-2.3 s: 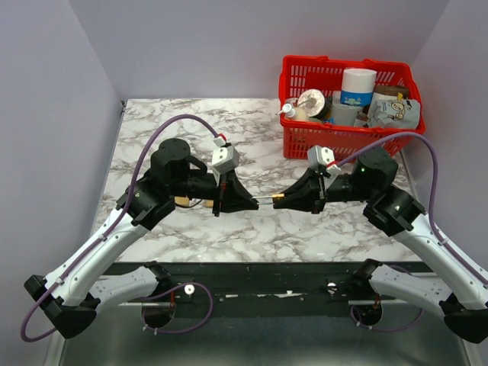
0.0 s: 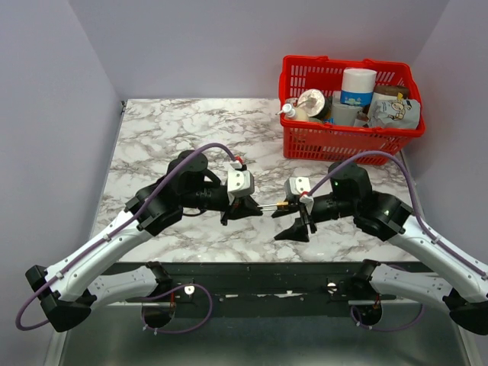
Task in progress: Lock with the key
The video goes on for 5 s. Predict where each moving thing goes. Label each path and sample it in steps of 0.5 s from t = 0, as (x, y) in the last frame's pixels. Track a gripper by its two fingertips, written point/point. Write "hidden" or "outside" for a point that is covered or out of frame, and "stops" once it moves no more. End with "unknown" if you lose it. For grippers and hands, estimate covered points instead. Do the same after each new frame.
small brass padlock: (274, 207) (271, 216) (271, 214) (270, 214) (270, 217) (269, 220) (270, 221) (270, 222) (271, 209) (272, 188) (273, 167)
robot's left gripper: (264, 212)/(264, 212) (259, 219)/(259, 219) (260, 219)/(260, 219) (260, 218)/(260, 218) (260, 221)/(260, 221) (262, 223)/(262, 223) (265, 225)/(265, 225) (263, 225)/(263, 225) (260, 214)/(260, 214) (246, 172)/(260, 172) (257, 168)/(269, 161)
robot's right gripper: (275, 236)/(272, 216) (280, 225)/(279, 204) (278, 219)/(278, 211) (277, 218)/(277, 216) (276, 223)/(276, 221) (275, 226)/(275, 224) (277, 229)/(276, 225) (278, 229)/(276, 217) (275, 216)/(275, 216) (280, 175)/(280, 175) (279, 169)/(279, 169)

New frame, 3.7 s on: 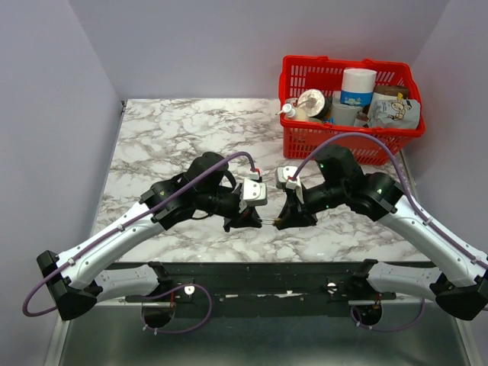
small brass padlock: (271, 222) (272, 201) (273, 179) (273, 163) (271, 166) (270, 167) (267, 165) (259, 162) (261, 164) (262, 166) (259, 163)
robot's left gripper: (263, 225)/(263, 225) (247, 177)/(257, 189) (250, 168)/(263, 162) (260, 169)/(271, 163) (266, 166)/(272, 162) (268, 165)/(272, 162) (271, 166)/(273, 164) (260, 161)/(262, 159) (262, 162)/(264, 161) stops
robot's right gripper: (277, 223)/(277, 222) (277, 201)/(277, 201) (280, 167)/(280, 167) (276, 171)/(276, 171) (273, 173)/(273, 173) (272, 174)/(272, 174) (272, 173)/(272, 173) (275, 180)/(282, 175) (268, 185)/(274, 180) (268, 181)/(269, 179) (269, 180)/(269, 180)

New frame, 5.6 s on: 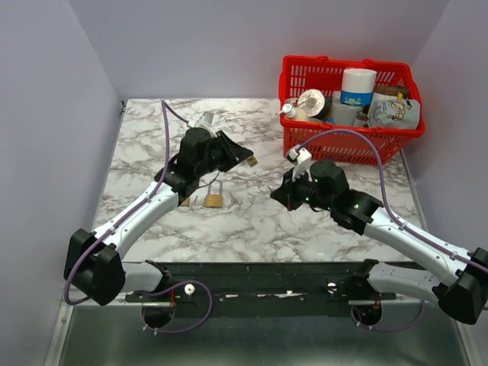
small brass padlock: (249, 156) (252, 197) stops
small silver key: hidden (274, 201) (272, 203) hidden hidden hidden hidden hidden hidden hidden (262, 200)
robot's left gripper: (249, 155)/(252, 153) (252, 194)/(256, 193) (251, 199)/(255, 198) (249, 199)/(256, 198) (244, 196)/(262, 193) (217, 161)/(238, 154) (198, 146)/(214, 141) (193, 151)/(207, 143) (190, 152)/(203, 144) (180, 151)/(196, 143) (160, 162)/(183, 161)
robot's right gripper: (272, 194)/(272, 194) (276, 205)/(276, 205) (273, 205)/(273, 205) (273, 205)/(273, 205) (271, 202)/(271, 202) (268, 208)/(268, 208) (266, 207)/(266, 207) (266, 202)/(266, 202) (263, 201)/(268, 202) (263, 193)/(283, 192) (303, 179)/(327, 172)

